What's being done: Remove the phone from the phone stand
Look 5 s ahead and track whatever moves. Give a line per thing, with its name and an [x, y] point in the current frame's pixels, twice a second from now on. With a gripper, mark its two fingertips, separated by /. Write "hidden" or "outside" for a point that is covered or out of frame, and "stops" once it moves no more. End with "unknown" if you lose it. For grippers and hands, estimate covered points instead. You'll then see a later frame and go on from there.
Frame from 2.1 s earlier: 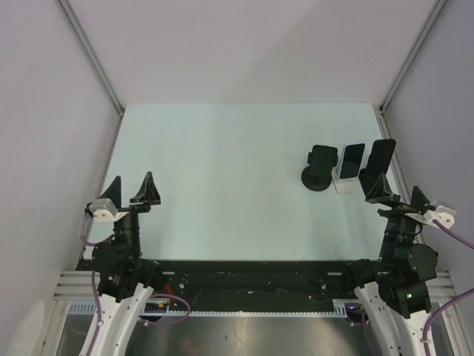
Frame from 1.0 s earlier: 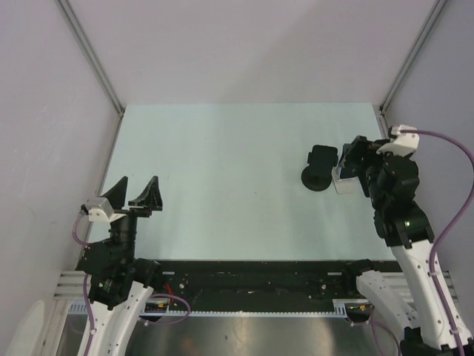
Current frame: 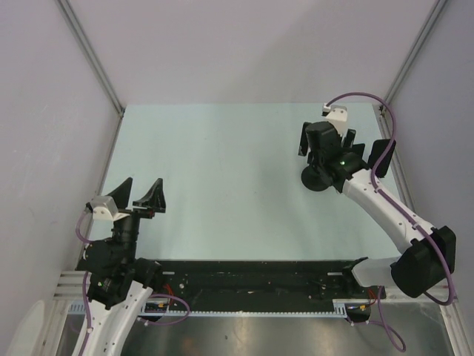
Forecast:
black phone: hidden hidden hidden [275, 186] [269, 190] [268, 190] [269, 193] [269, 194] [270, 195] stops
black phone stand with round base: [318, 171] [318, 171] [314, 173] [272, 201] [264, 202] stops
robot's left gripper: [131, 177]/[159, 177] [132, 177]/[160, 178] [136, 176]/[164, 177] [165, 161]/[191, 166] [198, 162]/[221, 173] [218, 182]/[239, 197] [219, 189]/[239, 204] [224, 192]/[244, 207] [233, 197]/[251, 215] [245, 193]/[260, 211] [255, 195]/[266, 208]
robot's right gripper: [311, 143]/[339, 148] [312, 146]/[338, 151] [307, 153]/[331, 154] [263, 179]/[286, 169] [255, 188]/[276, 176] [254, 189]/[275, 177] [255, 189]/[277, 179] [253, 192]/[277, 180] [256, 191]/[276, 181] [258, 195]/[278, 184] [258, 195]/[278, 184]

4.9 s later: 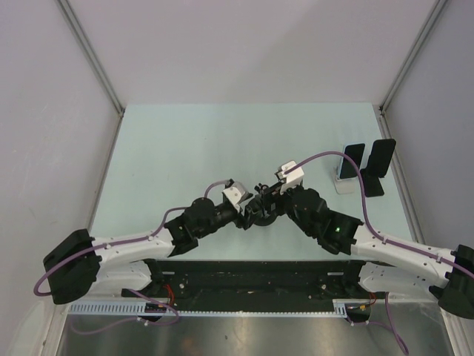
black phone: [271, 197] [273, 199] [276, 204] [276, 205] [271, 202] [270, 200] [270, 202] [272, 204] [273, 206] [276, 207] [283, 204]
black phone stand with round base: [262, 205] [263, 206] [257, 212] [254, 215] [254, 210] [254, 208] [256, 210] [256, 213] [255, 215] [254, 205] [256, 196]
robot's left gripper: [253, 195]/[265, 209] [263, 203]/[265, 205] [261, 210]/[263, 214] [256, 211]/[260, 219] [246, 195]/[263, 213] [251, 195]/[263, 206] [258, 204]/[260, 207] [256, 210]/[257, 213] [250, 206]/[252, 209] [252, 191]/[255, 194] [255, 186]/[258, 188]
robot's right gripper: [258, 195]/[278, 184] [260, 196]/[281, 185] [262, 204]/[279, 191] [261, 207]/[277, 193] [258, 200]/[278, 188] [258, 197]/[279, 187] [259, 200]/[279, 188] [258, 205]/[276, 190] [258, 213]/[272, 195] [263, 211]/[278, 194] [273, 205]/[291, 190]

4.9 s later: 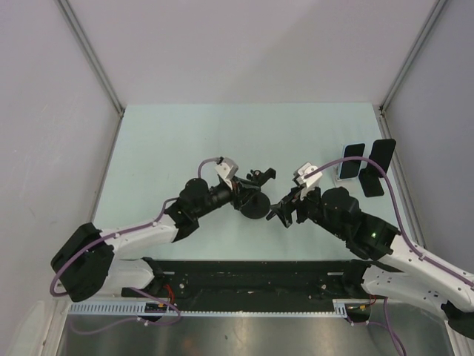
black phone: [283, 204] [284, 203] [282, 199] [278, 194] [271, 192] [259, 180] [231, 156] [180, 135] [151, 139] [144, 138] [139, 143]
robot's left gripper: [257, 184]/[259, 186] [240, 185]/[252, 197] [245, 183]/[262, 209] [253, 179]/[270, 205] [262, 185]/[269, 196] [262, 191]/[264, 193] [226, 166]/[228, 167] [178, 144]/[180, 144] [150, 148]/[152, 148] [141, 146]/[143, 146] [133, 152]/[143, 149]
robot's right gripper: [273, 205]/[291, 190] [276, 199]/[296, 186] [278, 184]/[300, 174] [273, 186]/[293, 176] [270, 182]/[289, 174] [268, 180]/[289, 171] [305, 174]/[334, 169] [306, 188]/[336, 181] [304, 189]/[334, 182] [297, 193]/[325, 183] [296, 193]/[324, 183]

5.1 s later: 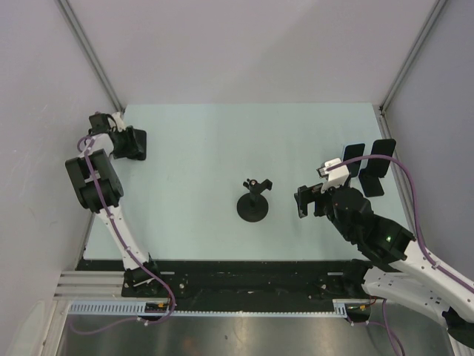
robot's left gripper: [130, 154]/[143, 150] [122, 156]/[143, 151] [124, 154]/[146, 151] [119, 157]/[141, 154] [131, 146]/[155, 141] [205, 157]/[232, 161] [234, 186]/[261, 192] [247, 194]/[260, 197] [246, 191]/[255, 193] [238, 189]/[250, 191] [237, 191]/[245, 192]

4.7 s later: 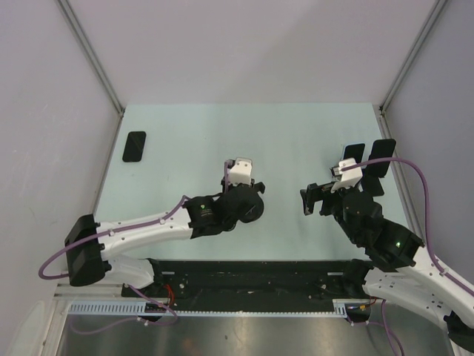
black phone stand with round base: [249, 201] [245, 198] [241, 185] [236, 157] [231, 137] [228, 134] stops
robot's left gripper: [238, 190]/[248, 192] [235, 189]/[242, 190] [227, 179]/[232, 180] [224, 142]/[228, 143] [221, 119]/[225, 120] [216, 118]/[220, 119] [207, 109]/[225, 113] [176, 106]/[204, 110] [168, 154]/[195, 159] [167, 158]/[195, 166] [169, 159]/[197, 167]
robot's right gripper: [302, 190]/[331, 182] [302, 190]/[330, 182] [302, 190]/[330, 182] [302, 190]/[331, 182] [303, 190]/[332, 182] [303, 190]/[331, 183] [302, 191]/[331, 184] [304, 177]/[333, 174] [335, 150]/[362, 157] [344, 140]/[371, 144] [343, 136]/[369, 138]

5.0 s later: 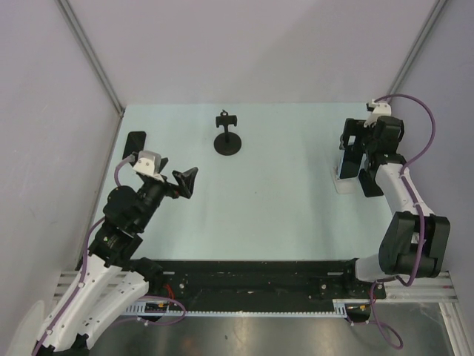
light blue phone: [351, 161] [351, 161] [352, 159] [352, 151] [324, 158] [304, 173] [293, 181] [286, 186] [283, 186] [262, 174] [219, 154]
robot's left gripper: [169, 159]/[197, 167] [170, 159]/[198, 168] [172, 159]/[199, 168] [175, 160]/[202, 169] [197, 168]/[221, 179] [239, 181]/[260, 198] [262, 185]/[281, 207] [272, 190]/[280, 198] [277, 195]/[278, 196] [258, 189]/[258, 190] [213, 171]/[214, 172]
robot's right gripper: [342, 137]/[368, 138] [339, 143]/[362, 144] [340, 144]/[361, 145] [344, 132]/[366, 134] [317, 138]/[338, 140] [297, 152]/[317, 154] [282, 163]/[301, 163] [279, 166]/[298, 164] [281, 165]/[300, 165] [303, 158]/[328, 157] [327, 166]/[357, 166]

